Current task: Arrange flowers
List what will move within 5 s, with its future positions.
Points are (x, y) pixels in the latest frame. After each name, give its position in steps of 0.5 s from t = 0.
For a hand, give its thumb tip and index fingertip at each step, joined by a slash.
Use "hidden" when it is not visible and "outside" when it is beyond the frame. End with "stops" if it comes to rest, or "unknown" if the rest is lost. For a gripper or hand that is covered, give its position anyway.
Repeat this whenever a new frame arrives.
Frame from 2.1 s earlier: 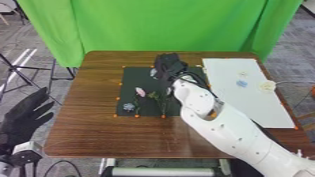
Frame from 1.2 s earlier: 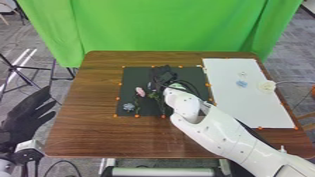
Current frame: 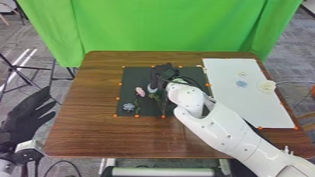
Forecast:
right hand: (159, 90)/(153, 87) (160, 89)/(155, 83) (165, 81)/(162, 66) (163, 84)/(154, 71) (159, 88)/(152, 79) (157, 91)/(152, 85) (167, 82)/(161, 70) (209, 77)/(213, 60) (235, 82)/(243, 67) (235, 88)/(239, 78) (228, 89)/(224, 83)

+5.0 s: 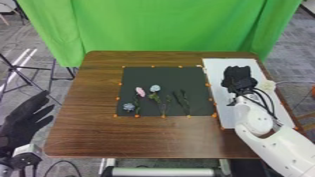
small blue flower: hidden (172, 75) (167, 85) (162, 90) (163, 92) stops
large white flower: (267, 87) (267, 87) (267, 87) (267, 87) (267, 87) (267, 87) (267, 87) hidden hidden hidden (256, 100)
right hand: (228, 89)/(224, 83) (174, 80)/(171, 72) (170, 88)/(166, 81) (165, 94)/(161, 86) (166, 95)/(162, 88) (166, 96)/(162, 88) (187, 85)/(187, 69) (238, 84)/(247, 68) (248, 85)/(260, 70) (248, 87)/(260, 72) (248, 89)/(260, 75)

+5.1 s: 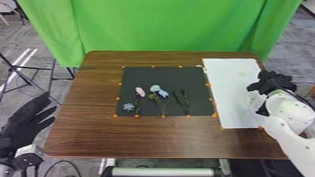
large white flower: (256, 100) (252, 102) (244, 100) (207, 87) (181, 80) (175, 79) (178, 80) (180, 81) (181, 82) stops
right hand: (248, 89)/(260, 75) (248, 98)/(254, 88) (245, 99)/(245, 92) (209, 86)/(207, 79) (183, 80)/(181, 71) (176, 79)/(173, 70) (179, 79)/(175, 71) (181, 80)/(177, 72) (184, 79)/(182, 68) (205, 74)/(210, 59) (227, 78)/(234, 64)

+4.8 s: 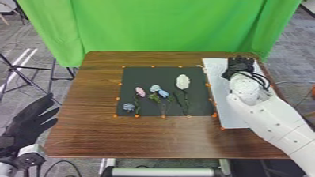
left hand: (58, 119)/(59, 108) (59, 119)/(60, 109) (59, 119)/(61, 109) (59, 119)/(61, 109) (60, 119)/(62, 109) (60, 119)/(62, 109) (60, 120)/(62, 109) (60, 120)/(62, 109) (60, 120)/(62, 109) (60, 119)/(62, 108) (58, 108)/(58, 97)
right hand: (223, 76)/(230, 61) (233, 80)/(239, 68) (236, 82)/(239, 73) (235, 79)/(241, 66) (237, 83)/(243, 70) (239, 84)/(242, 75) (225, 83)/(223, 77) (205, 91)/(202, 85) (194, 99)/(191, 92) (191, 95)/(191, 84) (216, 85)/(212, 72)

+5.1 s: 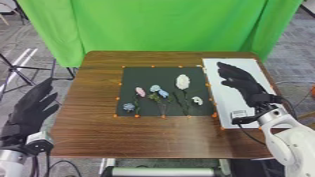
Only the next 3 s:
left hand: (58, 106)/(57, 94) (76, 104)/(73, 91) (81, 99)/(77, 86) (80, 99)/(76, 87) (80, 102)/(76, 89) stops
right hand: (222, 83)/(218, 69) (222, 91)/(227, 81) (217, 90)/(220, 80) (214, 90)/(217, 80) stops

